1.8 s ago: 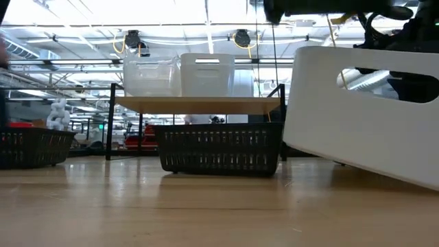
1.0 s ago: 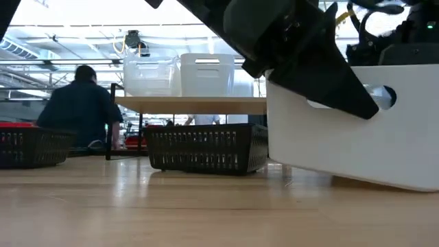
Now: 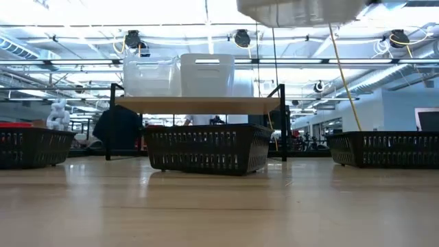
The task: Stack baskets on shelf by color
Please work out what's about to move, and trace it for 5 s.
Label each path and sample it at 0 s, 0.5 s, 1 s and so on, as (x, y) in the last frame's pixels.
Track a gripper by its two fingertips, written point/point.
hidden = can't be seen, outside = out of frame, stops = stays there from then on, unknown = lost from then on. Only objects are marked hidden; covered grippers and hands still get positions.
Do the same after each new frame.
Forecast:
white plastic bin: (305, 3) hidden hidden hidden hidden hidden (209, 56) (207, 56) (206, 58) (206, 62) (206, 66)
left gripper: outside outside outside outside outside outside (211, 46)/(212, 45) (209, 45)/(211, 44) (208, 35)/(209, 33) (206, 18)/(208, 17) (207, 1)/(210, 1)

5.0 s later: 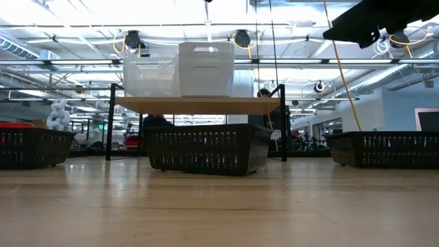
black slotted basket: (207, 149) (207, 149) (207, 149) (222, 147) (271, 144) (285, 149) (285, 149) (285, 149) (285, 149) (286, 148) (268, 138)
left gripper: (207, 1)/(210, 1) (250, 54)/(269, 44) (259, 128)/(282, 128) (263, 139)/(269, 140) outside outside (283, 94)/(303, 63) (283, 105)/(300, 87) (294, 109)/(317, 85) (304, 113)/(334, 82) (268, 122)/(273, 115)
right gripper: (323, 36)/(331, 23) (331, 66)/(339, 52) stops

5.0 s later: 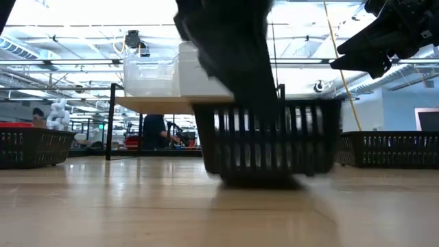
white plastic bin: (206, 66) (206, 66) (206, 66) (203, 67) (198, 68) stops
black slotted basket: (268, 138) (279, 10) (269, 29) (259, 65) (251, 80) (252, 86) stops
left gripper: (268, 122)/(273, 115) outside outside (260, 53)/(263, 51) (253, 66)/(256, 63) (254, 61)/(256, 59) outside (91, 91)/(95, 89) (65, 132)/(70, 131) (70, 123)/(75, 122) (70, 130)/(87, 128)
right gripper: (330, 65)/(337, 50) (329, 64)/(336, 49) (329, 64)/(336, 49) (328, 65)/(335, 52) (329, 68)/(335, 55) (330, 74)/(337, 61) (332, 74)/(338, 61) (329, 67)/(336, 51) stops

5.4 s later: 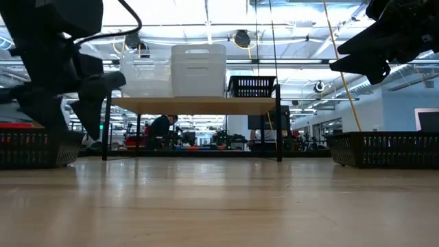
black slotted basket: (38, 148) (60, 147) (198, 35) (256, 2) (264, 27) (257, 52) (250, 60) (248, 62) (252, 79) (252, 81) (252, 84)
left gripper: (67, 143)/(95, 139) (74, 155)/(82, 154) outside outside (268, 28)/(270, 25) (261, 46)/(264, 43) (252, 56)/(254, 54) (248, 58)/(250, 56) (248, 62)/(252, 59) (282, 69)/(285, 66) (315, 77)/(317, 73)
right gripper: (329, 67)/(337, 50) (329, 67)/(337, 50) (328, 59)/(336, 41) (327, 57)/(335, 39) (329, 64)/(336, 48) (329, 66)/(337, 50) (329, 66)/(337, 50) (329, 66)/(337, 50) (329, 66)/(337, 50) (338, 69)/(346, 52) (346, 73)/(355, 55)

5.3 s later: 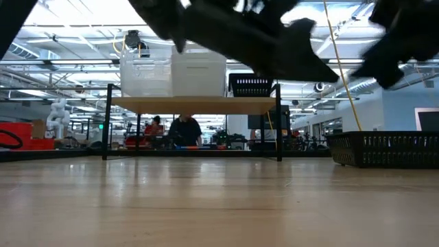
black slotted basket: (388, 149) (388, 149) (388, 149) (388, 149) (388, 147) (386, 136) (384, 125) (379, 116) (367, 106) (340, 103) (308, 106)
left gripper: (335, 82)/(337, 78) (365, 93)/(368, 89) (350, 122)/(354, 110) (342, 128)/(346, 115) (343, 126)/(347, 113) (362, 119)/(368, 105) (370, 99)/(375, 88) (361, 82)/(362, 78) (351, 96)/(352, 89) (328, 103)/(330, 98) (300, 109)/(303, 105)
right gripper: (351, 75)/(361, 56) (362, 83)/(374, 66) (395, 102)/(403, 95) (404, 126)/(412, 123) (408, 141)/(418, 141) (421, 126)/(428, 125) (430, 114)/(435, 113) (429, 106)/(435, 104) (419, 100)/(429, 98) (410, 102)/(425, 97) outside

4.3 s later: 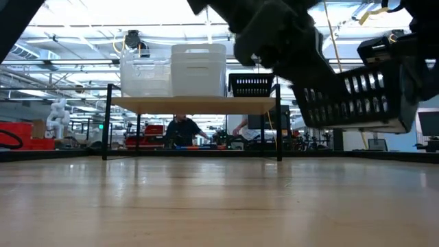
black slotted basket: (357, 99) (314, 108) (298, 104) (272, 25) (256, 46) (253, 58) (251, 71) (250, 73) (250, 73) (249, 82) (249, 82)
left gripper: (342, 97)/(344, 92) (307, 113)/(309, 108) (289, 104)/(294, 102) (275, 24)/(278, 21) (259, 45)/(262, 43) (254, 58)/(257, 56) (252, 61)/(255, 59) (255, 28)/(263, 26) (252, 36)/(263, 7) (257, 68)/(268, 37) (244, 30)/(249, 22)
right gripper: (410, 102)/(425, 97) outside outside (379, 34)/(392, 23) (379, 35)/(390, 27) (379, 38)/(391, 32) (379, 39)/(391, 33) (378, 34)/(391, 27) (359, 19)/(372, 8) (364, 29)/(377, 19) (364, 8)/(372, 3)

